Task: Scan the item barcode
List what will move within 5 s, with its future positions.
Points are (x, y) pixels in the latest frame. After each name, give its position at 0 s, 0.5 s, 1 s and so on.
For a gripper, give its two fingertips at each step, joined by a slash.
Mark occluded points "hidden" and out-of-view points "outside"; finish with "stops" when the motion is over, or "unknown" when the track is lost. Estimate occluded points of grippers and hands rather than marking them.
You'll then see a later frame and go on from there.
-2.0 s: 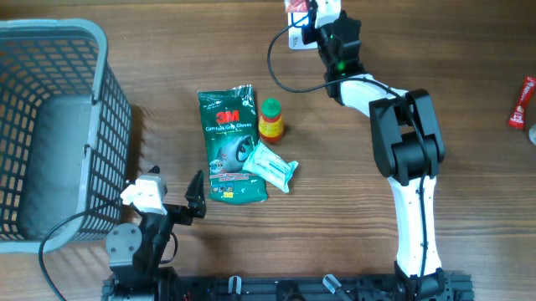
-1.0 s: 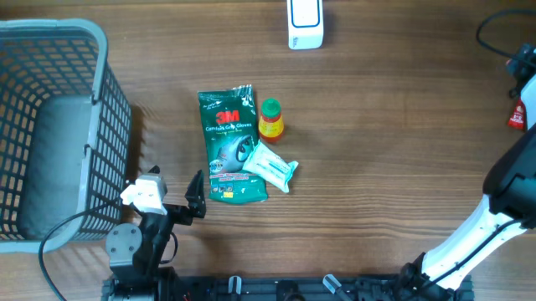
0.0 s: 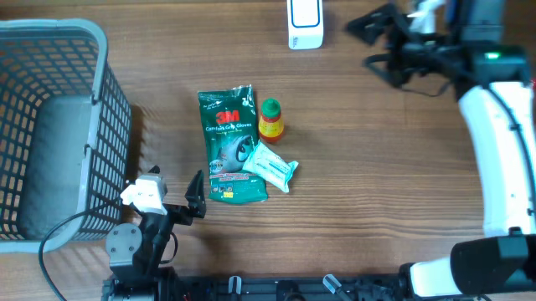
red sauce bottle with green cap: (271, 120) (271, 120) (273, 124) (282, 130) (281, 123) (275, 120) (274, 118) (274, 118) (274, 118) (271, 119) (297, 119)
robot's right gripper: (342, 30)/(362, 61) (251, 91)/(295, 95) (263, 99)/(286, 98) (268, 101)/(283, 96) (259, 101)/(265, 88) (254, 117)/(258, 97) (248, 77)/(283, 58) (294, 81)/(306, 121) (275, 90)/(288, 120) (267, 106)/(278, 124) (287, 113)/(305, 118)

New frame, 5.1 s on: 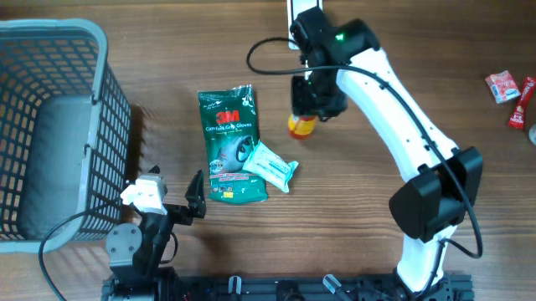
red sauce bottle with green cap: (303, 120) (332, 177) (334, 181) (334, 182) (328, 185) (322, 195) (327, 210) (331, 155) (332, 93) (326, 49) (321, 5)
robot's right gripper: (298, 114)/(316, 114) (303, 107)/(326, 96) (306, 130)/(349, 122) (308, 165)/(345, 155) (309, 166)/(331, 160) (304, 162)/(313, 165) (312, 193)/(316, 190) (313, 137)/(331, 132) (320, 64)/(346, 55) outside outside

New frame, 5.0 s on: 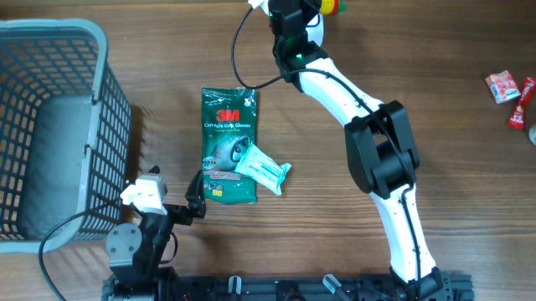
red sauce bottle with green cap: (321, 5) (337, 20) hidden (489, 100) (477, 101) stops
light teal wipes pack: (263, 168) (263, 168) (263, 168) (263, 168) (263, 168) (263, 168) (263, 168) (264, 168) (257, 167) (256, 174) (273, 214)
robot's right gripper: outside (364, 16)/(383, 1) (486, 63)/(514, 63) outside (304, 89)/(341, 83) (266, 160)/(286, 139) (261, 163)/(269, 151) (266, 167)/(269, 162) (273, 162)/(274, 162) (255, 162)/(257, 164) (262, 137)/(282, 151)

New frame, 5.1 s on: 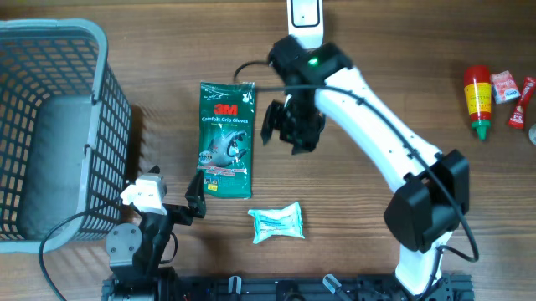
light teal wipes pack: (276, 222) (276, 223) (276, 223) (275, 224) (295, 185) (302, 174) (298, 172) (281, 178) (262, 169) (248, 146) (240, 139)
robot's right gripper: (266, 145)/(292, 152) (295, 169)/(343, 165) (280, 221)/(312, 223) (284, 229)/(302, 234) (309, 164)/(328, 164) (277, 181)/(304, 164) (288, 181)/(307, 169) (257, 176)/(259, 175) (267, 180)/(266, 178) (254, 153)/(253, 150) (252, 154)/(251, 152)

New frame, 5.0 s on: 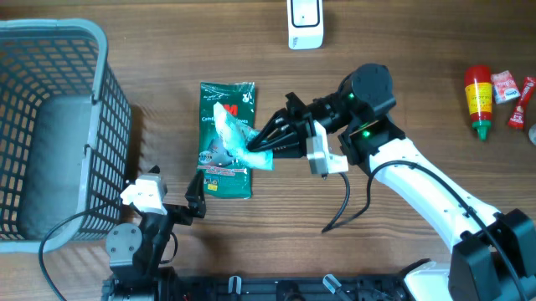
light teal wipes pack: (240, 139) (244, 140) (245, 137) (251, 122) (264, 98) (279, 40) (313, 8) hidden hidden hidden hidden
robot's right gripper: (252, 154)/(251, 152) (252, 152)/(253, 152) (254, 153)/(255, 153) (249, 137)/(248, 134) (263, 98)/(264, 98) outside outside (477, 14)/(478, 16) (529, 95)/(534, 109) (515, 13)/outside (218, 104)/(258, 102)

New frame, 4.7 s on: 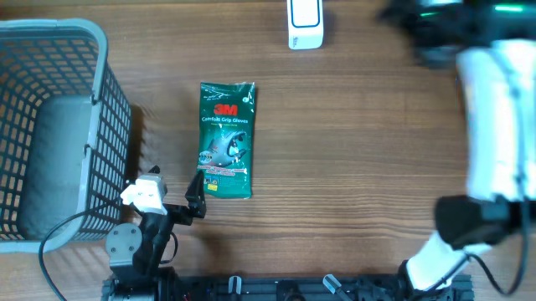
green 3M gloves package: (226, 140) (225, 141) (233, 142) (270, 142) (285, 141) (266, 140) (248, 138) (263, 159) (263, 157) (263, 154) (269, 151)
robot's right gripper: (357, 22)/(395, 48) (210, 129)/(248, 123) (231, 150)/(256, 144) (272, 135)/(307, 130) (264, 134)/(297, 140) (286, 153)/(286, 153) (248, 135)/(248, 134) (266, 157)/(266, 157) (252, 171)/(277, 158) (277, 167)/(277, 166) (271, 151)/(272, 151)

